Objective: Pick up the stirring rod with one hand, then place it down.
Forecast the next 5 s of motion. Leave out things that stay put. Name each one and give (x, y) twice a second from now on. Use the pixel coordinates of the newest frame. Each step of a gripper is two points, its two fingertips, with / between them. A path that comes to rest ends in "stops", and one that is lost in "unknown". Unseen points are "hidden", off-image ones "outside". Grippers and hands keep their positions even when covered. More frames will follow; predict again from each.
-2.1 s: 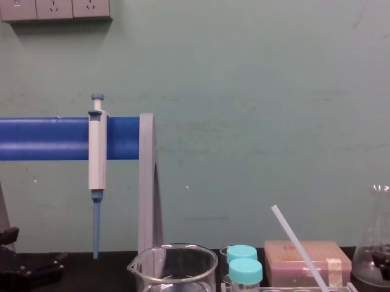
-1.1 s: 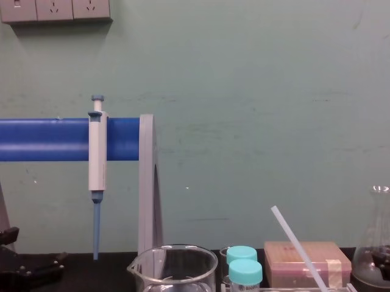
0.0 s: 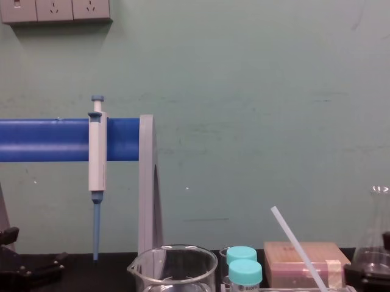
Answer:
translucent white stirring rod: (318, 279) (318, 279) (318, 279) (318, 279) (318, 279) (318, 279) (318, 269) (324, 253) (338, 227) (351, 179) (365, 124)
right black gripper: (347, 274)/(386, 240) (310, 270)/(346, 237) (280, 266)/(314, 236) (284, 263)/(309, 240) (288, 260)/(304, 243) (293, 257)/(302, 248) (298, 245)/(303, 239) (307, 228)/(313, 223) (323, 200)/(331, 196) (337, 148)/(346, 144) (353, 88)/(363, 84)

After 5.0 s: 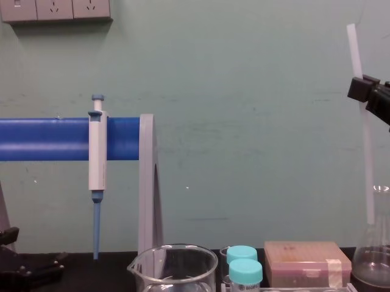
translucent white stirring rod: (365, 124) (361, 132) (360, 137) (360, 140) (358, 142) (356, 145) (356, 146) (355, 148) (355, 148) (356, 149) (363, 190)
right black gripper: (353, 88)/(363, 84) (348, 96)/(358, 92) (347, 101)/(356, 96) (347, 104)/(357, 99) (345, 106)/(355, 102) (342, 109)/(352, 104) (342, 111)/(351, 106) (340, 112)/(350, 108) (341, 112)/(351, 107) (348, 111)/(358, 106) (353, 156)/(363, 152)

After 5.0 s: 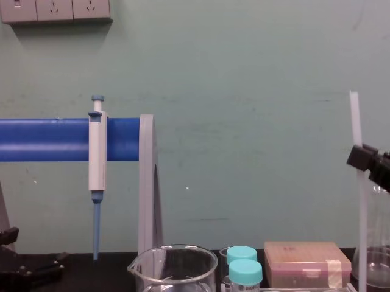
translucent white stirring rod: (363, 190) (353, 215) (344, 226) (335, 238) (332, 257) (331, 269) (326, 270) (319, 278) stops
right black gripper: (353, 156)/(363, 152) (342, 182)/(352, 178) (333, 193)/(342, 188) (324, 206)/(333, 201) (320, 227)/(328, 222) (319, 239)/(327, 234) (314, 239)/(327, 229) (311, 236)/(336, 220) (330, 209)/(370, 190) (378, 239)/(389, 218) (382, 253)/(389, 230)

